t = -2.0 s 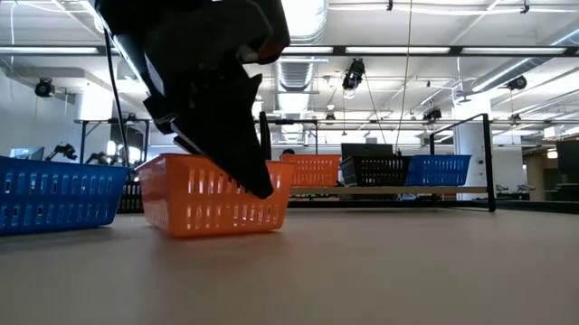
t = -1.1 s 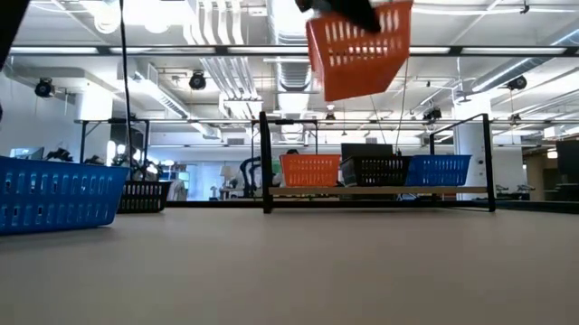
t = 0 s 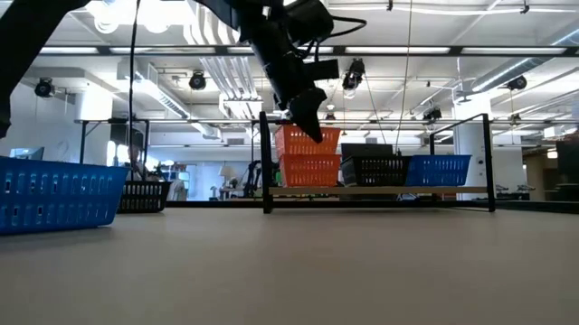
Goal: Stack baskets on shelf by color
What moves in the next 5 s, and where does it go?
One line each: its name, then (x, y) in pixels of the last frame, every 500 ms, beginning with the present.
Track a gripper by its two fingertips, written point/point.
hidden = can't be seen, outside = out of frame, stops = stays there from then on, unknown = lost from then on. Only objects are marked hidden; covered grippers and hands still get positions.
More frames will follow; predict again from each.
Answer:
orange plastic basket: (307, 143) (308, 159) (306, 162) (305, 166) stops
blue plastic basket: hidden hidden hidden hidden hidden hidden hidden hidden hidden (385, 35) (416, 111)
robot's left gripper: (320, 140)/(320, 140) (319, 136)/(322, 139) (326, 134)/(329, 138) (299, 150)/(300, 156) (315, 103)/(319, 107) (359, 51)/(368, 38) (364, 127)/(376, 122) (362, 139)/(374, 135) (365, 131)/(378, 126) (370, 132)/(383, 127) (375, 141)/(386, 143)
robot's right gripper: outside outside outside outside outside outside outside outside outside (395, 34)/(395, 34) (427, 122)/(427, 122)

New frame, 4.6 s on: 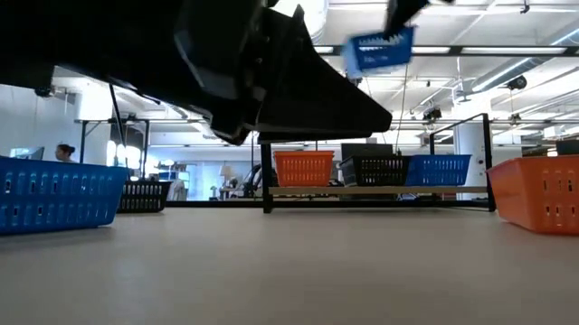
blue plastic basket: (379, 51) (425, 126) (432, 144) (434, 152) (434, 151) (433, 144) (437, 158) (439, 165) stops
robot's left gripper: (372, 131)/(385, 127) (374, 145)/(385, 148) (379, 155)/(388, 161) (381, 119)/(388, 121) (374, 21)/(382, 9) (373, 16)/(380, 3) (369, 21)/(377, 8) (369, 20)/(376, 7) (369, 20)/(376, 7) (368, 24)/(375, 10) (368, 26)/(375, 13)
robot's right gripper: (394, 56)/(394, 56) (429, 134)/(428, 134) (430, 158)/(429, 157) (432, 150)/(428, 146) (428, 162)/(426, 160) (430, 164)/(429, 164) (431, 165)/(430, 164) (433, 169)/(430, 167) (432, 177)/(431, 177) (436, 177)/(433, 174) (448, 159)/(447, 158)

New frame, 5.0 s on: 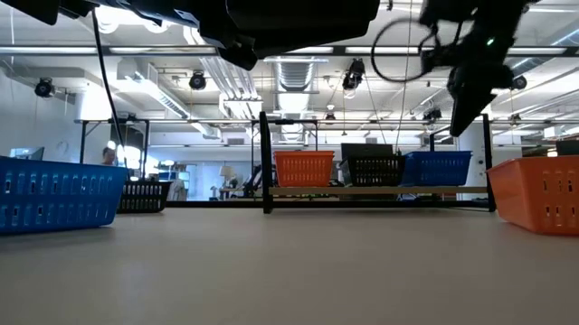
orange plastic basket: (554, 194) (554, 194) (554, 194) (550, 193) (554, 162) (414, 114) (331, 70) (309, 112) (309, 117) (307, 126) (306, 134)
robot's left gripper: (368, 26)/(375, 13) (421, 20)/(426, 10) (531, 49)/(543, 41) (577, 150)/outside (548, 207)/(551, 209) (383, 138)/(383, 138) (316, 85)/(316, 85) (297, 119)/(297, 119) (297, 125)/(297, 125) (297, 130)/(297, 132) (299, 124)/(299, 125)
robot's right gripper: (448, 159)/(447, 158) (542, 121)/(539, 123) outside/(577, 167) outside outside outside outside stops

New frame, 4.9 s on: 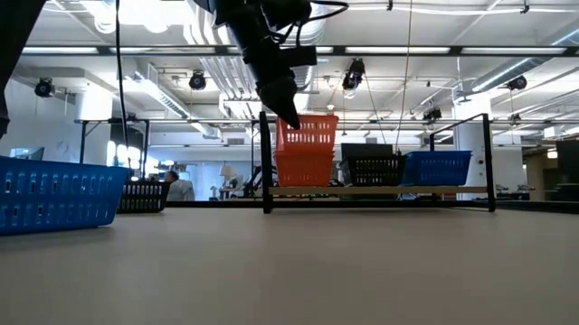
orange plastic basket: (306, 134) (305, 135) (303, 145) (302, 148) (300, 146) (299, 146) (299, 148) (302, 146) (308, 144) (314, 141) (311, 153)
robot's left gripper: (298, 124)/(299, 127) (295, 124)/(295, 125) (301, 124)/(302, 127) (303, 129)/(303, 130) (304, 130)/(304, 130) (315, 121)/(315, 121) (309, 123)/(311, 130) (306, 141)/(306, 144) (310, 137)/(310, 137) (322, 133)/(322, 134) (321, 131)/(322, 134)

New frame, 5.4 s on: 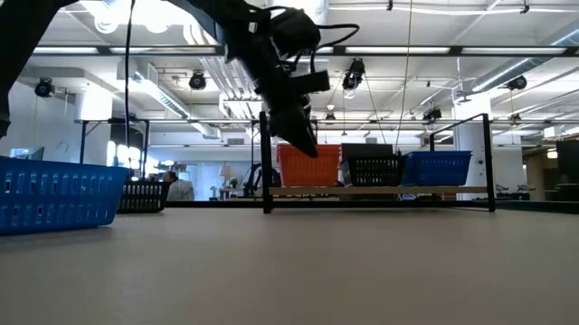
robot's left gripper: (317, 148)/(316, 155) (322, 142)/(322, 150) (355, 122)/(358, 129) (370, 149)/(375, 158) (369, 157)/(371, 160) (378, 141)/(379, 142) (371, 144)/(377, 149) (370, 157)/(372, 159) (386, 138)/(386, 138) (377, 146)/(377, 146) (373, 150)/(373, 151)

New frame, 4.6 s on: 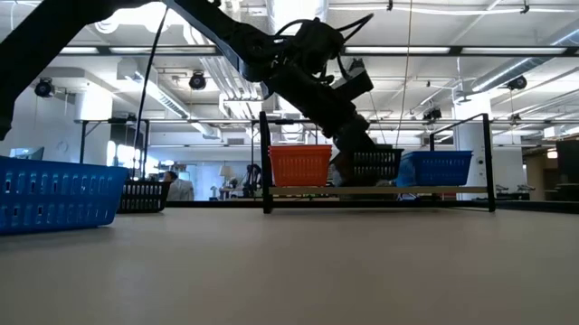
blue plastic basket: (51, 195) (51, 195) (51, 195) (51, 195) (51, 195) (51, 195) (51, 195) (130, 155) (197, 121) (208, 116) (209, 116)
robot's left gripper: (375, 147)/(376, 148) (372, 150)/(373, 151) (370, 122)/(375, 128) (292, 46)/(290, 46) (95, 70)/(81, 58) (27, 123)/(9, 109) (86, 170)/(81, 166) (125, 175)/(124, 175) (125, 8)/(124, 8) (114, 31)/(114, 31) (115, 29)/(115, 29)
robot's right gripper: outside outside outside outside outside (539, 108)/(537, 107) outside/(575, 63) outside/(576, 58) (534, 85)/(520, 81) (398, 153)/(370, 125) (340, 171)/(313, 145)

